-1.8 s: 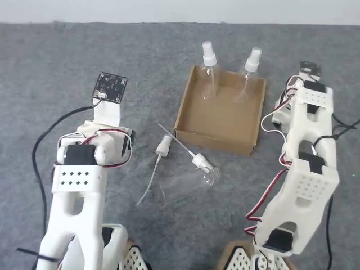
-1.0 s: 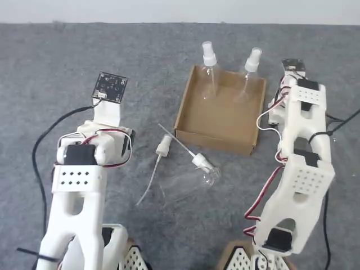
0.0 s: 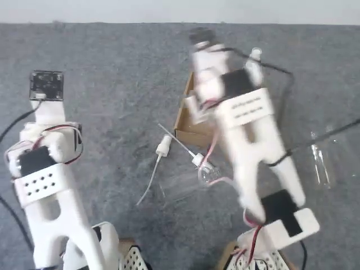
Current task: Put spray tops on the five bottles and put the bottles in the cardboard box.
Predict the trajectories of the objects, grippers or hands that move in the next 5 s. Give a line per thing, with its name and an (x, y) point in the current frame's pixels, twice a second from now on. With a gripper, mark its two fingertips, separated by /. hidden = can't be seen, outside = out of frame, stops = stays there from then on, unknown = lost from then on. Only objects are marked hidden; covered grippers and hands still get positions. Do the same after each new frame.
white spray top with tube: hidden hidden (152, 157) (129, 157) stops
clear plastic bottle: (339, 155) (339, 155) (339, 155) (339, 155) hidden hidden hidden hidden hidden hidden (333, 113)
left gripper: (63, 135)/(67, 135) (56, 140)/(60, 140) (50, 144)/(54, 144) (54, 144)/(59, 144) (73, 143)/(78, 143) (92, 142)/(96, 143) (111, 143)/(115, 144) (111, 143)/(115, 144) (110, 139)/(117, 140) (118, 134)/(131, 136) (129, 139)/(140, 142)
right gripper: (207, 107)/(215, 103) (175, 124)/(184, 121) (148, 138)/(159, 135) (157, 138)/(176, 134) (238, 130)/(257, 129) (302, 131)/(321, 131) (339, 147)/(358, 144) (329, 151)/(349, 145) (325, 149)/(345, 142) (325, 131)/(346, 125) (319, 117)/(340, 109)

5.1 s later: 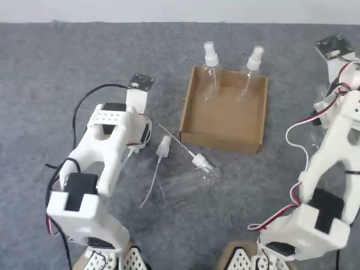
white spray top with tube: (128, 156) (119, 149) hidden hidden (92, 91) (115, 90) (129, 109) (140, 116) (151, 121) (154, 122) (156, 121)
clear plastic bottle: (333, 113) (288, 110) (212, 127) (172, 147) (156, 159) (157, 159) (159, 158) (160, 152) (161, 145) stops
left gripper: (130, 140)/(141, 143) (121, 132)/(131, 134) (92, 109)/(103, 110) (75, 81)/(89, 79) (71, 57)/(89, 53) (96, 56)/(114, 53) (116, 81)/(130, 79) (117, 87)/(133, 85) (117, 91)/(135, 90) (112, 80)/(130, 79) (119, 87)/(137, 87)
right gripper: (318, 115)/(339, 107) (274, 114)/(296, 104) (197, 132)/(217, 118) (154, 151)/(175, 132) (134, 161)/(158, 141) (134, 162)/(159, 141) (136, 158)/(160, 139) (139, 150)/(163, 133) (143, 142)/(167, 127) stops

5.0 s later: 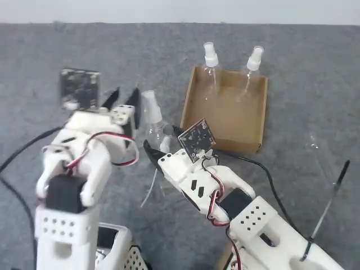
white spray top with tube: (156, 121) (170, 86) (155, 69) (160, 87) (180, 84) (201, 73) (202, 76) (207, 82) (206, 85) stops
clear plastic bottle: (161, 142) (172, 111) (160, 94) (166, 112) (183, 109) (201, 96) (202, 97) (206, 101) (206, 103) stops
left gripper: (119, 87)/(137, 87) (115, 117)/(133, 118) (136, 127)/(171, 140) (140, 124)/(173, 142) (138, 124)/(173, 137) (132, 125)/(143, 128) (131, 125)/(135, 126) stops
right gripper: (145, 140)/(168, 125) (157, 106)/(188, 97) (144, 92)/(170, 82) (147, 105)/(174, 94) (165, 103)/(193, 92) (185, 88)/(213, 82) (187, 86)/(214, 83) (192, 94)/(218, 90) (193, 96)/(218, 93) stops

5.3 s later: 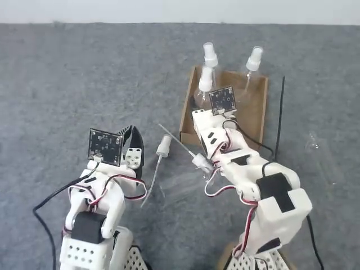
white spray top with tube: (205, 91) (205, 93) (208, 93) (211, 94) stops
left gripper: (131, 125)/(135, 126) (131, 125)/(135, 126) (131, 125)/(135, 126) (131, 125)/(135, 126) (131, 125)/(135, 126) (131, 125)/(135, 126) (131, 125)/(135, 126) (131, 125)/(135, 126) (131, 126)/(136, 127) (132, 131)/(142, 134) (133, 136)/(148, 141)
right gripper: (191, 99)/(215, 94) (190, 101)/(215, 96) (193, 100)/(223, 95) (194, 97)/(226, 93) (199, 83)/(233, 79) (211, 79)/(247, 73) (250, 109)/(284, 101) (278, 129)/(309, 124) (301, 147)/(329, 143) (300, 155)/(329, 150) (300, 163)/(328, 157)

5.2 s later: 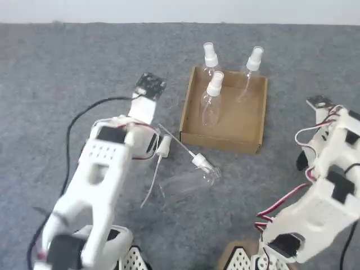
white spray top with tube: (157, 164) (155, 164) (145, 160) hidden hidden hidden hidden hidden hidden (95, 109) (108, 95)
left gripper: (134, 138)/(151, 143) (150, 142)/(162, 145) (149, 139)/(159, 143) (136, 137)/(145, 140) (130, 139)/(139, 141) (130, 142)/(139, 145) (129, 145)/(139, 148) (122, 137)/(132, 140) (101, 111)/(113, 113) (88, 83)/(102, 83) (91, 61)/(109, 58)
right gripper: (300, 167)/(328, 159) (297, 173)/(327, 163) (296, 175)/(326, 165) (298, 175)/(326, 165) (299, 174)/(324, 164) (300, 173)/(323, 163) (300, 171)/(322, 162) (298, 155)/(319, 147) (265, 133)/(286, 124) (201, 140)/(223, 128) (155, 161)/(177, 145)

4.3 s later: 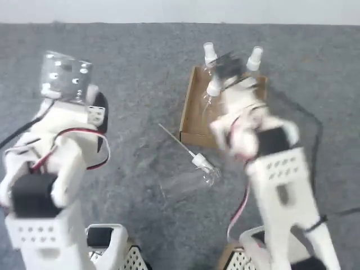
white spray top with tube: (90, 115) (103, 101) (116, 94) (130, 99) (138, 112) (150, 127) (158, 135) (161, 141) (164, 140) (161, 115) (159, 99)
clear plastic bottle: hidden hidden (167, 165) (167, 167) (167, 167) (170, 161) (171, 157) (172, 157) (172, 153) (169, 133) (167, 120)
left gripper: (87, 92)/(100, 92) (90, 70)/(106, 68) (98, 59)/(116, 56) (113, 65)/(130, 62) (122, 82)/(138, 79) (138, 100)/(153, 100) (143, 101)/(160, 103) (137, 94)/(157, 97) (133, 93)/(157, 97) (137, 114)/(169, 126) (140, 130)/(178, 150)
right gripper: (219, 132)/(241, 121) (173, 153)/(195, 138) (145, 165)/(166, 147) (143, 164)/(162, 144) (141, 162)/(160, 141) (144, 157)/(163, 133) (148, 152)/(166, 128) (148, 148)/(167, 128) (148, 142)/(169, 124) (147, 124)/(170, 109) (147, 113)/(173, 100)

